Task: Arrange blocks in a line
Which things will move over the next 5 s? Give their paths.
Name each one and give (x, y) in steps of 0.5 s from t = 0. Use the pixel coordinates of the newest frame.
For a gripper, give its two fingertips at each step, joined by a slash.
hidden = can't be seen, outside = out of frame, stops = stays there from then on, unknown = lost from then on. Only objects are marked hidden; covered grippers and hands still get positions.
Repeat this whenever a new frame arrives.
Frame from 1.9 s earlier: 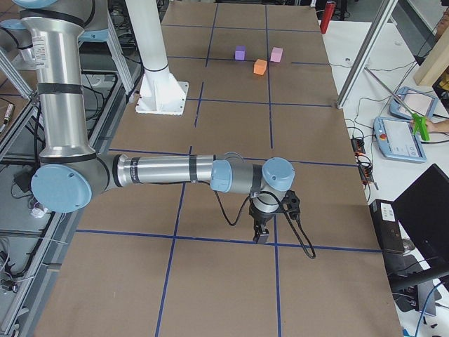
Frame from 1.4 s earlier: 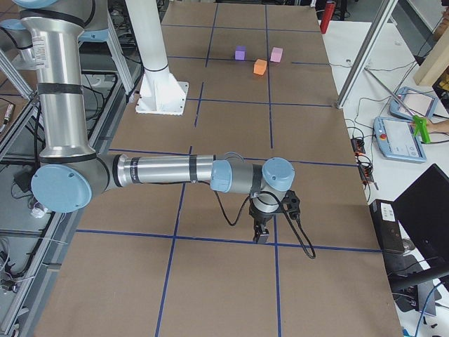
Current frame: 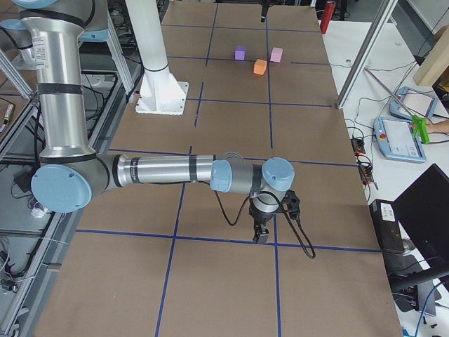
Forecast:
orange block: (260, 67) (260, 67) (260, 67) (260, 67) (260, 67) (260, 67) (260, 67) (260, 67) (262, 53) (263, 36) (263, 39)
right gripper: (262, 22)/(264, 19) (259, 40)/(260, 36) (258, 51)/(260, 47) (258, 59)/(260, 54) (259, 65)/(261, 60) (259, 67)/(261, 62) (259, 68)/(261, 63) (259, 69)/(261, 64) (261, 55)/(262, 50) (262, 39)/(264, 34) (262, 41)/(264, 36)

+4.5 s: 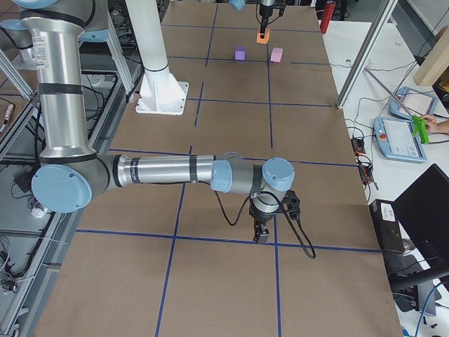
orange block: (263, 36) (263, 39) (263, 41) (261, 46) (260, 50) (259, 51) stops
right gripper: (262, 39)/(264, 34) (262, 41)/(264, 36) (262, 43)/(264, 38) (261, 47)/(263, 43) (260, 51)/(261, 47) (260, 52)/(261, 47) (259, 53)/(260, 48) (259, 53)/(260, 49) (258, 54)/(260, 50) (262, 45)/(263, 41) (267, 34)/(268, 30)

